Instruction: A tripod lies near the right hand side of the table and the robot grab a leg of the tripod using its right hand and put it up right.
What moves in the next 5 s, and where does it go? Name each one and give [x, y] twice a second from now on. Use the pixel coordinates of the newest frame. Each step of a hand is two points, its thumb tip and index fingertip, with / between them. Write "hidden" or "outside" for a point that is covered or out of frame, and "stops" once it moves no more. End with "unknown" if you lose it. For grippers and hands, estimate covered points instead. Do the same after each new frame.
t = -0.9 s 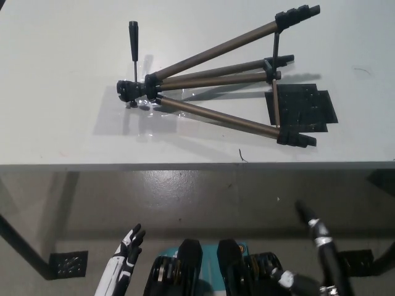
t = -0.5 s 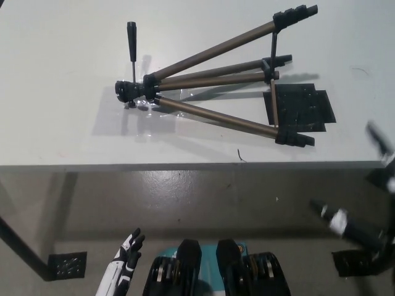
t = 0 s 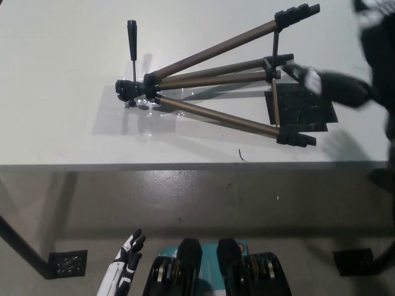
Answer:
bronze and black tripod: [221, 78] [221, 78] [221, 78] [221, 78] [225, 76] [226, 52] [217, 25] [210, 25] [215, 38] stops
left robot hand: [139, 230]/[145, 237] [140, 234]/[145, 240] [140, 236]/[146, 242] [142, 239]/[147, 245] [143, 239]/[148, 246] [147, 241]/[152, 248] [152, 245]/[156, 252] [153, 247]/[158, 254] stops
right robot hand: [282, 67]/[349, 0] [231, 31]/[250, 0] [244, 62]/[229, 1] [255, 64]/[233, 7] [258, 56]/[242, 22] [266, 33]/[262, 19] [260, 12]/[267, 6] [251, 33]/[261, 20] [248, 68]/[251, 58] [249, 70]/[253, 56] [247, 60]/[283, 29]

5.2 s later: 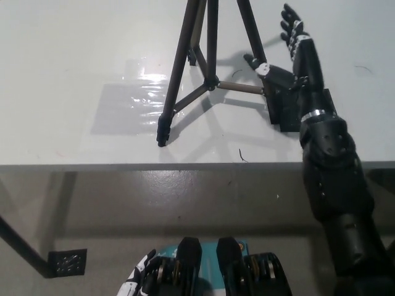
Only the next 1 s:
left robot hand: [154, 250]/[159, 257] [154, 251]/[159, 257] [155, 238]/[160, 245]
right robot hand: [246, 56]/[294, 18] [285, 127]/[335, 67] [278, 293]/[305, 221]

